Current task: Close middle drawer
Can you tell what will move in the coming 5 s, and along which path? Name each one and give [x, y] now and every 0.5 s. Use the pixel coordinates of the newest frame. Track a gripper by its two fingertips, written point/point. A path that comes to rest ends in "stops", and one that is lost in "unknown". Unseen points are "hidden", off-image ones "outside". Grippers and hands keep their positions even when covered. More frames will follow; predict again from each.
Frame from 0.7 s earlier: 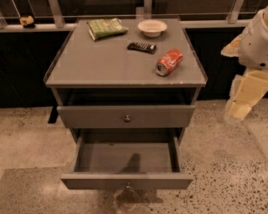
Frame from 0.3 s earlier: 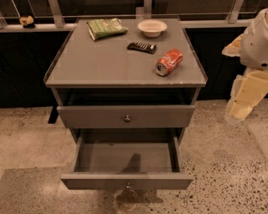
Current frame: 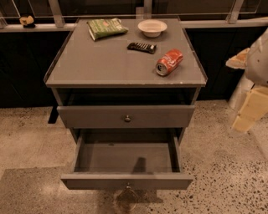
robot gripper: [227, 64]/[235, 132] [239, 91]/[238, 158] [241, 111]/[237, 174] [238, 125]/[234, 187] [235, 140]/[231, 199] [227, 147]/[223, 203] [219, 154]/[215, 206] [213, 160]/[209, 210] [208, 166]/[202, 212] [200, 172]/[194, 212] [192, 177]/[191, 212]

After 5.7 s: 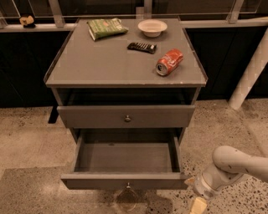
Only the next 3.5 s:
gray drawer with metal knob: [127, 157] [127, 156] [128, 150] [128, 140] [128, 134] [128, 133] [128, 130] [128, 126]
robot gripper: [185, 182]/[189, 212] [182, 181]/[186, 212] [182, 174]/[183, 206] [186, 160]/[183, 192] [190, 153]/[184, 185] [179, 152]/[180, 181] [174, 148]/[176, 176] [173, 145]/[173, 173]

